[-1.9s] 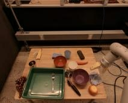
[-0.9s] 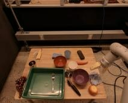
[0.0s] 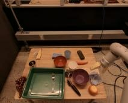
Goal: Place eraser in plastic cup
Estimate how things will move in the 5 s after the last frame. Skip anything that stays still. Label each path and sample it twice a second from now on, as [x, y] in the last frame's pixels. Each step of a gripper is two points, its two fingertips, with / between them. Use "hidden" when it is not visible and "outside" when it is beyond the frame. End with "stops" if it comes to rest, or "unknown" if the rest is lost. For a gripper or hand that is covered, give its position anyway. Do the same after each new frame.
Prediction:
robot's right gripper: [101, 72]/[91, 70] [101, 72]/[91, 70] [103, 64]/[91, 63] [102, 58]/[90, 58] [102, 57]/[90, 58] [101, 53]/[89, 54] [100, 51]/[87, 52] [96, 49]/[84, 49] [92, 47]/[80, 48] [92, 47]/[80, 48] [90, 46]/[78, 50]

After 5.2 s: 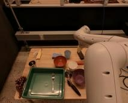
robot's right gripper: [90, 47]/[78, 51] [89, 47]/[78, 52] [90, 47]/[79, 51] [88, 46]/[78, 51] [87, 47]/[77, 52] stops

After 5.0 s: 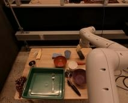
robot's right gripper: [87, 47]/[77, 51] [86, 47]/[76, 51] [86, 47]/[77, 49] [85, 47]/[77, 49] [86, 48]/[78, 52] [86, 48]/[78, 52] [86, 48]/[78, 51] [86, 48]/[78, 51] [86, 49]/[78, 51] [85, 49]/[77, 52] [83, 49]/[75, 53]

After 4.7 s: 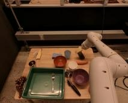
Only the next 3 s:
robot's right gripper: [84, 49]/[76, 52] [83, 49]/[75, 53] [84, 49]/[76, 52] [84, 49]/[76, 52] [83, 50]/[75, 53] [82, 50]/[76, 53] [79, 51]/[78, 51]

